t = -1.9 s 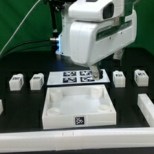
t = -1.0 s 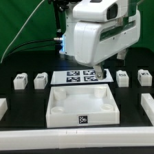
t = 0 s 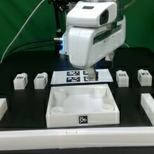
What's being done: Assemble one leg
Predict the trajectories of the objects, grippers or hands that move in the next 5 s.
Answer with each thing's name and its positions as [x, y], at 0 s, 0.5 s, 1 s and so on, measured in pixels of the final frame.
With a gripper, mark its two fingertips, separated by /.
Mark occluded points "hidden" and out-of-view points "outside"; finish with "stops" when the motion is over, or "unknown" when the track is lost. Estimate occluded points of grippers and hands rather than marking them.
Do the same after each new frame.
white square tabletop: [82, 105] [82, 105] [82, 105] [82, 105] [82, 105] [82, 105] [81, 105] [79, 105] [87, 107] [105, 111] [114, 113]
gripper: [94, 79]/[106, 69] [87, 78]/[97, 68] [85, 79]/[90, 69] [85, 83]/[84, 72] [87, 94]/[86, 82] [86, 93]/[86, 85] [86, 89]/[86, 88] [86, 89]/[86, 88] [93, 91]/[93, 89] [108, 95]/[108, 93] [116, 96]/[116, 94]

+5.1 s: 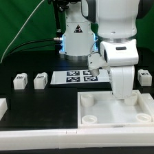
gripper: [116, 96]/[115, 94] [116, 100]/[114, 91] [117, 102]/[113, 89] [118, 83]/[115, 73] [114, 81]/[117, 71] [108, 80]/[125, 72] [122, 75]/[145, 73] [130, 74]/[153, 72] [130, 74]/[152, 73] [135, 75]/outside [136, 77]/outside

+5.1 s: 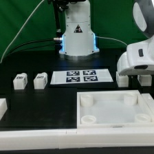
white table leg with tags: [145, 77] [145, 77] [145, 77] [144, 77] [141, 72] [135, 57] [135, 59] [135, 61] [134, 61] [134, 65] [129, 66]
gripper: [137, 77]/outside [137, 79]/outside [135, 82]/outside [141, 81]/[150, 81] [140, 76]/[149, 75] [128, 56]/[138, 55] [130, 59]/[141, 59] [131, 57]/[143, 56] [129, 57]/[141, 55] [130, 59]/[142, 57] [120, 55]/[134, 53]

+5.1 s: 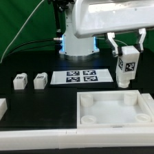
white table leg with tags: [128, 66] [132, 75] [137, 84] [142, 92] [144, 95] [147, 98] [145, 101] [144, 100] [140, 100] stops
gripper: [122, 55]/[135, 54] [133, 67]/[147, 66] [131, 75]/[145, 73] [135, 81]/[149, 79] [138, 84]/[152, 82] [140, 88]/[153, 86] [138, 91]/[152, 89] [138, 90]/[151, 88] [131, 84]/outside [127, 77]/outside [126, 72]/outside

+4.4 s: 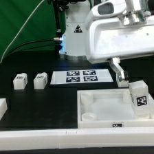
gripper: [128, 81]/outside [125, 71]/outside [129, 74]/outside [124, 80]/outside [123, 87]/[153, 78] [122, 96]/[153, 87] [122, 97]/[153, 88] [129, 95]/[152, 89] [134, 94]/[148, 91] [134, 94]/[149, 93] [135, 92]/[148, 95]

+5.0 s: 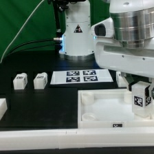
gripper: [135, 92]/[148, 95] [138, 91]/[146, 96] [132, 90]/outside [128, 93]/outside [128, 96]/outside [132, 97]/outside [135, 96]/[149, 93] [136, 94]/[151, 95] [139, 93]/[151, 97] [144, 91]/[153, 98] [137, 89]/outside

